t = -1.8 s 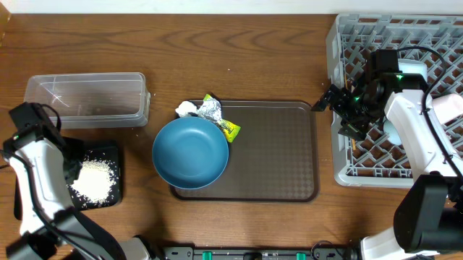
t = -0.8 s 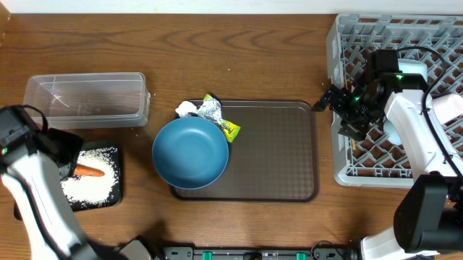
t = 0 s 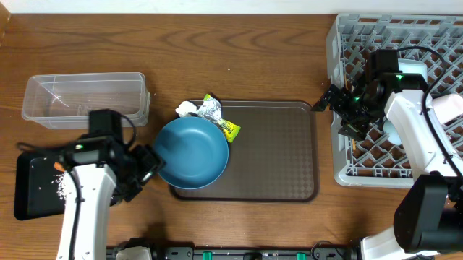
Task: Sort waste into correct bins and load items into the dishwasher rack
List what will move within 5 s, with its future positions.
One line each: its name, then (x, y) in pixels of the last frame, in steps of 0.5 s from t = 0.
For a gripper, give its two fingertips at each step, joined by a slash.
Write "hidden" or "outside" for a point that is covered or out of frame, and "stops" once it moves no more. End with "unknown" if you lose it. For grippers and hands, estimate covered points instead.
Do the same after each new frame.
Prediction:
blue bowl: (190, 153) (190, 153) (189, 148) (187, 145) (197, 141) (233, 149) (249, 151) (258, 150) (268, 150) stops
robot's left gripper: (142, 185)/(163, 164) (149, 176)/(170, 157) (158, 173)/(163, 168) (162, 169)/(163, 168) (166, 169)/(166, 168) (203, 171)/(203, 171) (236, 169)/(238, 168) (238, 167)/(242, 166) (175, 174)/(202, 161) (162, 182)/(195, 164) (163, 184)/(197, 166)

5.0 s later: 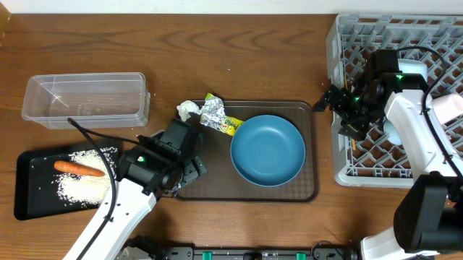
blue bowl: (268, 150) (268, 150) (268, 150) (268, 150) (268, 150) (268, 150) (268, 150) (268, 150) (268, 142) (295, 120) (358, 93)
robot's left gripper: (163, 184)/(197, 166) (164, 182)/(197, 164) (150, 177)/(182, 157) (140, 181)/(171, 158) (125, 182)/(154, 156) (121, 186)/(150, 159) stops
robot's right gripper: (313, 109)/(338, 131) (313, 109)/(338, 131) (313, 108)/(338, 130) (275, 117)/(304, 131) (248, 138)/(284, 136) (223, 167)/(252, 152) (228, 179)/(250, 163) (232, 172)/(244, 164) (236, 165)/(237, 164) (256, 116)/(257, 116) (334, 82)/(334, 82)

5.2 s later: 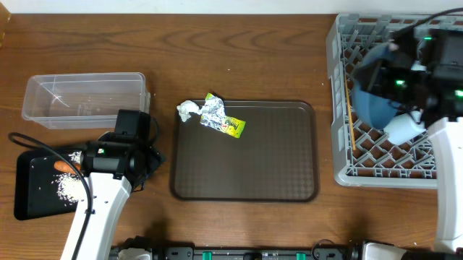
blue bowl: (380, 86) (438, 105) (460, 103) (458, 61) (443, 31) (442, 29) (445, 32) stops
robot's right gripper: (357, 73)/(357, 73) (431, 79)/(432, 79) outside outside (461, 1)/(461, 1) (444, 10)/(446, 16) outside outside outside (295, 52)/(326, 44) (231, 96)/(261, 80)

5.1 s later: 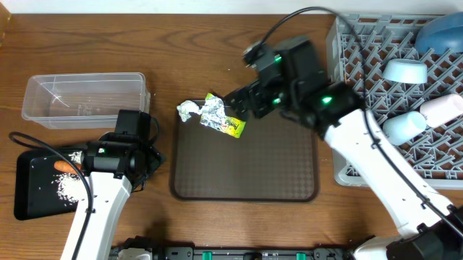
robot's left gripper: (121, 187)/(150, 160) (121, 187)/(150, 160) (137, 187)/(163, 159) (168, 185)/(197, 163) (184, 151)/(211, 132) (197, 133)/(219, 114) (196, 125)/(216, 104) (200, 124)/(219, 104) (204, 121)/(216, 107) (209, 116)/(213, 112) (208, 117)/(212, 113)
robot's right gripper: (224, 101)/(254, 84) (253, 95)/(288, 92) (261, 95)/(296, 94) stops

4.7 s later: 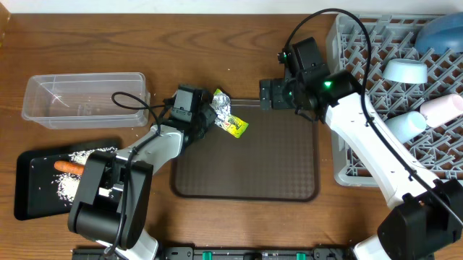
crumpled white napkin: hidden (194, 108) (194, 108) (194, 108) (193, 107) (158, 109) (124, 111) (89, 113) stops
robot's left gripper: (210, 115)/(211, 115) (191, 115)/(204, 101) (172, 115)/(184, 99) (181, 115)/(190, 103) (187, 109)/(187, 109) (176, 89)/(177, 88) (120, 88)/(120, 88) (86, 108)/(109, 80) (172, 106)/(197, 88) (206, 118)/(235, 110) (201, 113)/(231, 116)

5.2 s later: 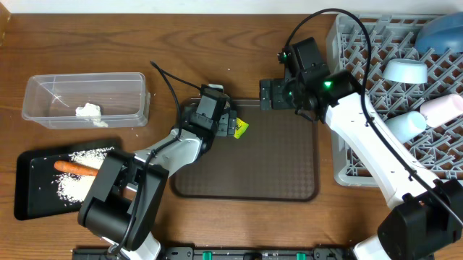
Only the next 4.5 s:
yellow foil wrapper: (226, 115) (226, 115) (226, 115) (204, 87) (175, 76) (138, 89) (108, 99) stops
robot's left gripper: (200, 111)/(231, 115) (201, 115)/(231, 117) (206, 115)/(225, 116) (213, 106)/(214, 106) (132, 75)/(133, 75) (81, 93)/(101, 73) (81, 107)/(108, 79) (90, 170)/(118, 141) (93, 176)/(122, 146) (94, 176)/(122, 147)
robot's right gripper: (261, 95)/(296, 94) (261, 95)/(296, 94) (261, 95)/(296, 94) (261, 95)/(296, 94) (261, 95)/(296, 94) (261, 95)/(296, 94) (261, 95)/(296, 94) (261, 95)/(296, 94) (261, 95)/(296, 94) (269, 87)/(314, 77)

